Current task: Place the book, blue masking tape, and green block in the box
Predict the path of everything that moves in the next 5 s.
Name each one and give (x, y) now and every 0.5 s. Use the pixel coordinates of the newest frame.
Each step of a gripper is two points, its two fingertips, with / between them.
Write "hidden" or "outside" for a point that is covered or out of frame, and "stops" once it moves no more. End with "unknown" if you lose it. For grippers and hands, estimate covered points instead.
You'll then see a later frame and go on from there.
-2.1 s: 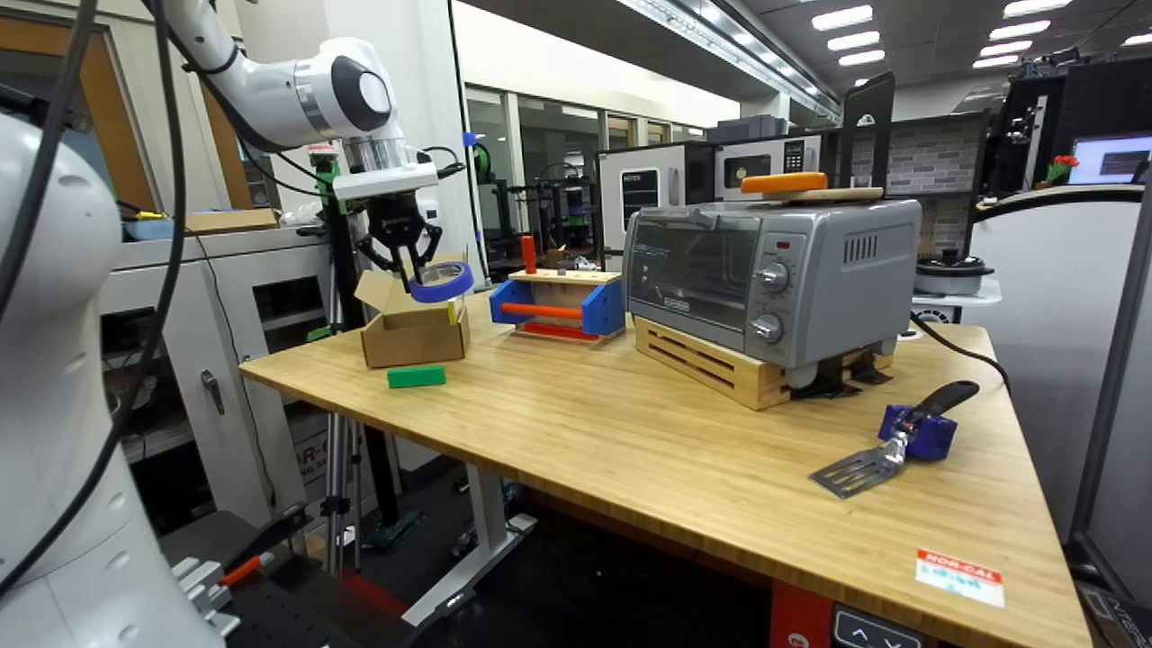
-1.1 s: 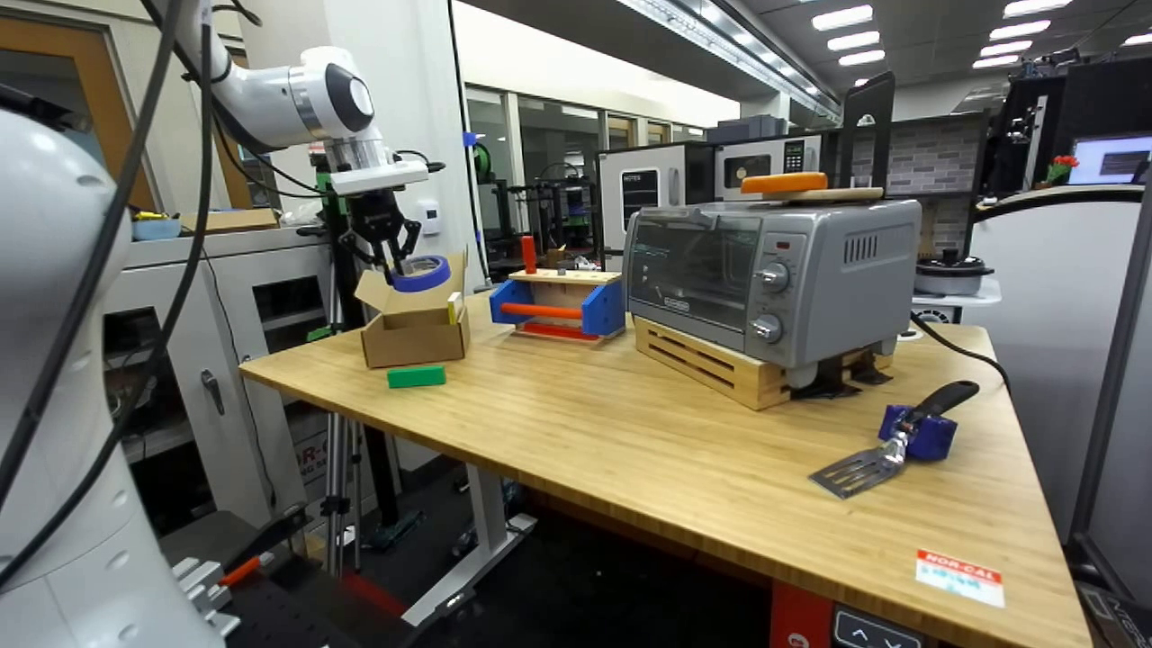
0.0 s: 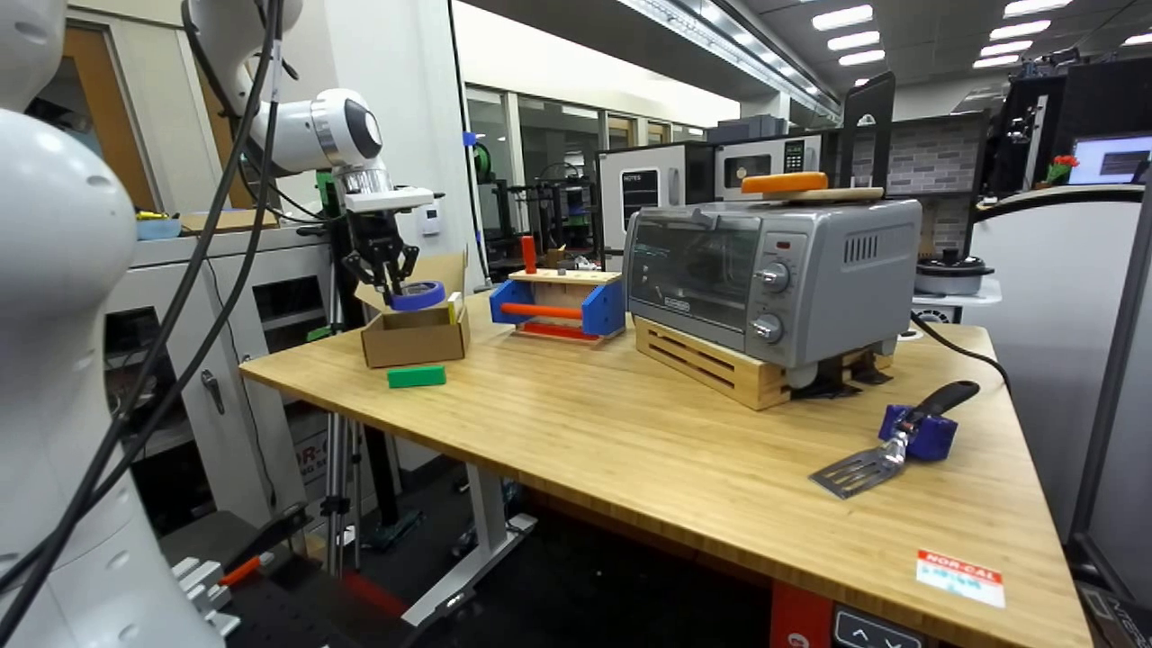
blue masking tape roll: (416, 295) (409, 304) (413, 316) (419, 329) hidden hidden hidden hidden hidden hidden hidden
gripper: (398, 302)/(390, 304) (389, 309)/(381, 311) (389, 318)/(381, 319) (402, 336)/(394, 338) (404, 336)/(394, 338) (416, 322)/(383, 328) (442, 291)/(397, 300) (459, 290)/(408, 299) (442, 284)/(388, 289) (415, 275)/(360, 272) (441, 276)/(385, 276)

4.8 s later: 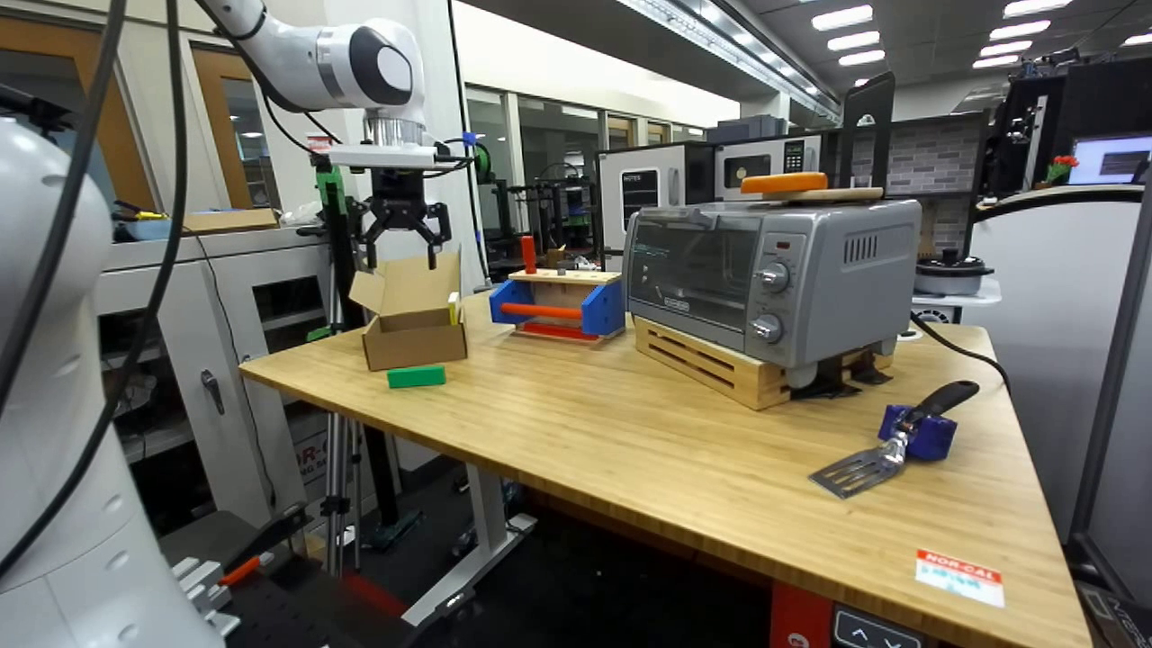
gripper: (431, 269)/(376, 269) (443, 281)/(387, 282) (424, 279)/(372, 281) (416, 291)/(377, 294) (415, 291)/(380, 294) (394, 297)/(365, 299) (398, 320)/(369, 321) (392, 336)/(362, 337) (406, 332)/(379, 336) (410, 345)/(385, 350) (410, 350)/(385, 355)

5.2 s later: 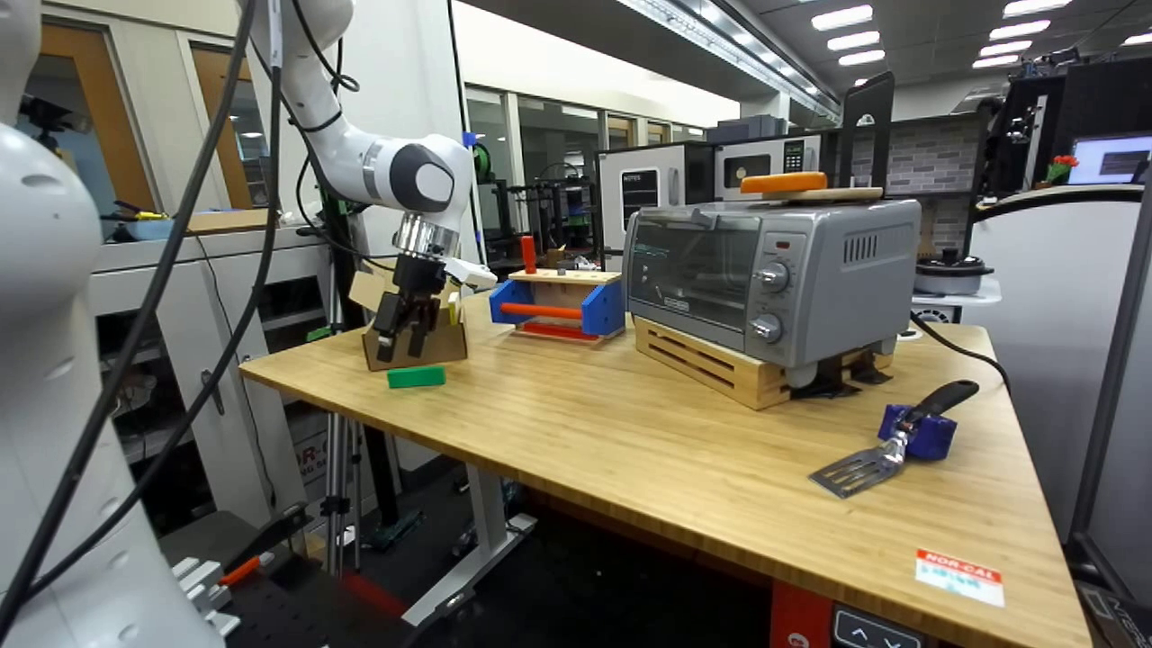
green block: (416, 376) (416, 376) (416, 376) (414, 378) (410, 378) (409, 339) (394, 299) (389, 287) (409, 297) stops
gripper: (411, 356)/(386, 361) (415, 370)/(390, 375) (419, 371)/(395, 376) (415, 381)/(402, 384) (409, 381)/(404, 382) (412, 357)/(408, 358) (394, 300)/(390, 301) (386, 289)/(383, 291) (409, 301)/(406, 303) stops

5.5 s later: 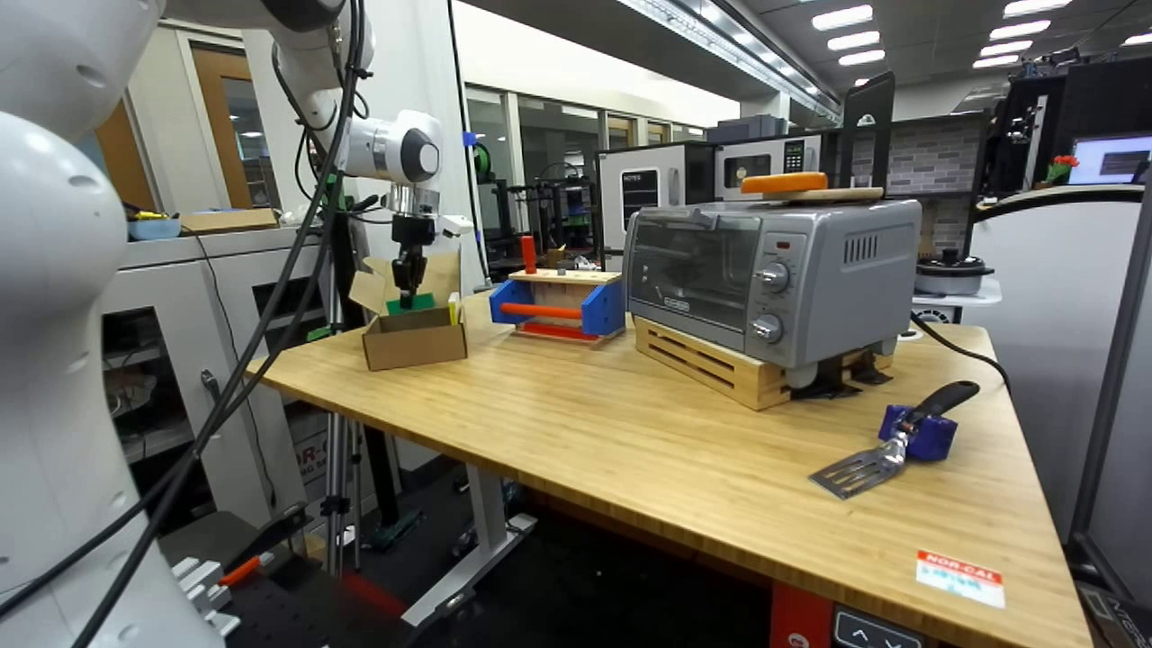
green block: (410, 304) (410, 306) (409, 308) (410, 306) (412, 302) (417, 297) (419, 297) (421, 310) (423, 318) (420, 325) (419, 328)

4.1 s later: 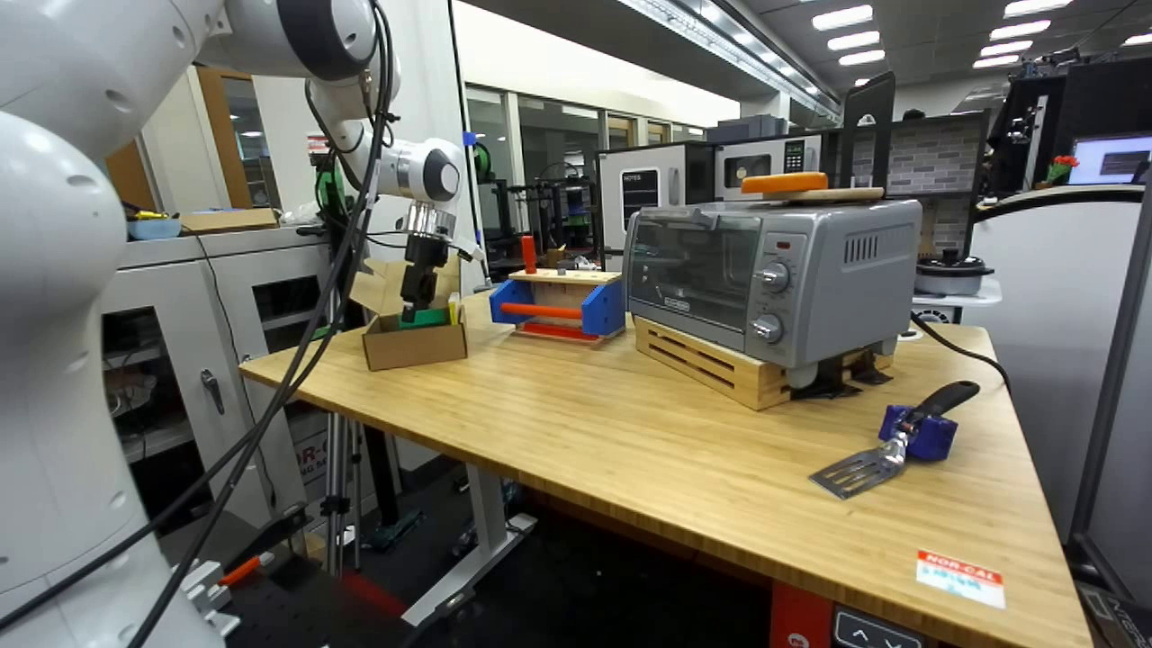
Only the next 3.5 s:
gripper: (418, 322)/(408, 323) (416, 321)/(406, 323) (419, 324)/(409, 325) (419, 308)/(408, 309) (401, 277)/(387, 277) (355, 256)/(319, 255) (334, 277)/(276, 278) (331, 275)/(271, 278)

